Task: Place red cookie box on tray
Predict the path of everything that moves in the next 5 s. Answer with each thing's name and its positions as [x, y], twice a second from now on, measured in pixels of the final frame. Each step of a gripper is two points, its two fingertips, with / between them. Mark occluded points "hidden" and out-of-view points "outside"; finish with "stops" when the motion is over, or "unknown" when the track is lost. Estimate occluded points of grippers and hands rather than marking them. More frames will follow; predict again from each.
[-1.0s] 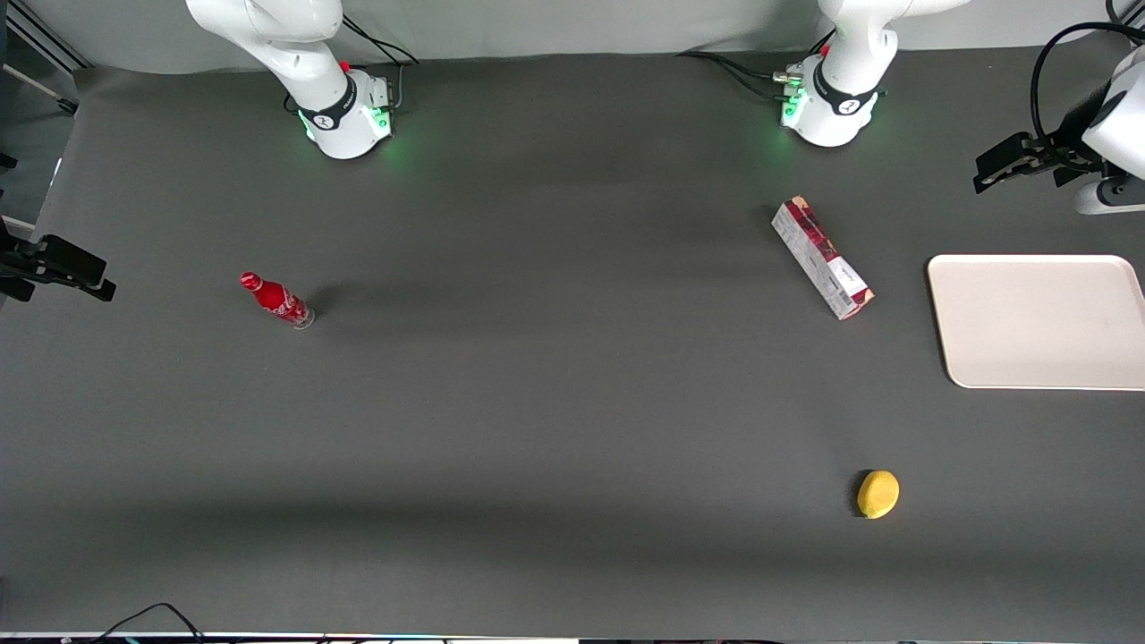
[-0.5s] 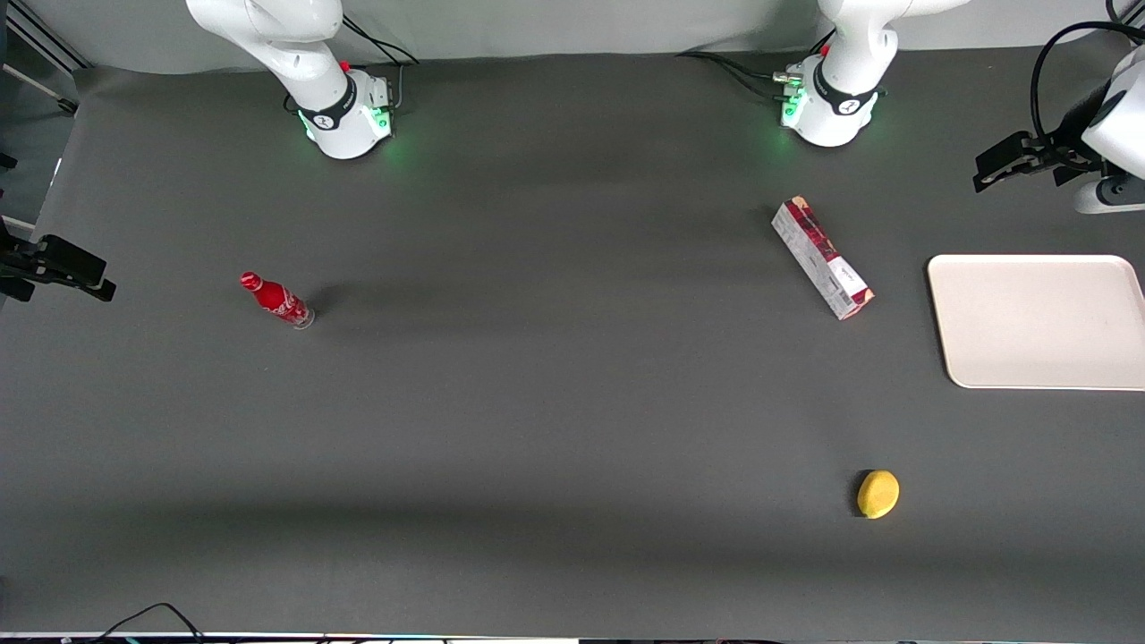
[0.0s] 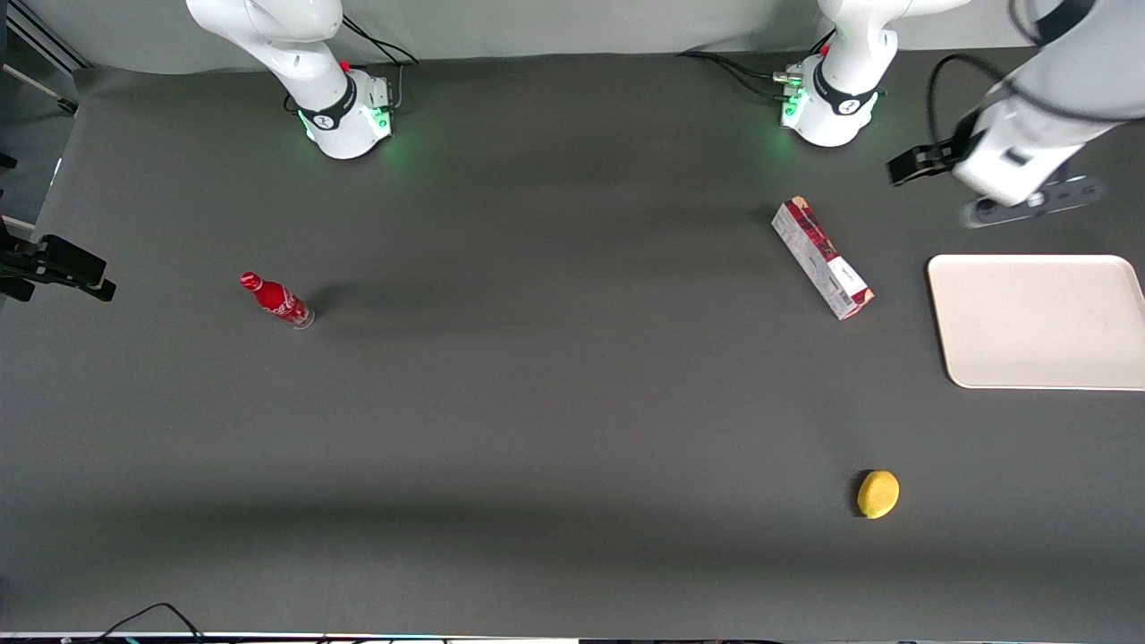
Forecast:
red and white cookie box: [823, 259] [823, 259] [823, 259] [823, 259] [872, 253] [973, 240] [1073, 226] hidden [1143, 320] [1140, 315] [1137, 313]
gripper: [899, 180]/[967, 165] [846, 229]/[899, 214] [821, 252]/[866, 238] [799, 265]/[840, 251] [807, 255]/[817, 252] [832, 249]/[839, 246] [982, 221]/[991, 218] outside outside [1137, 308]/[1143, 308] [1137, 308]/outside

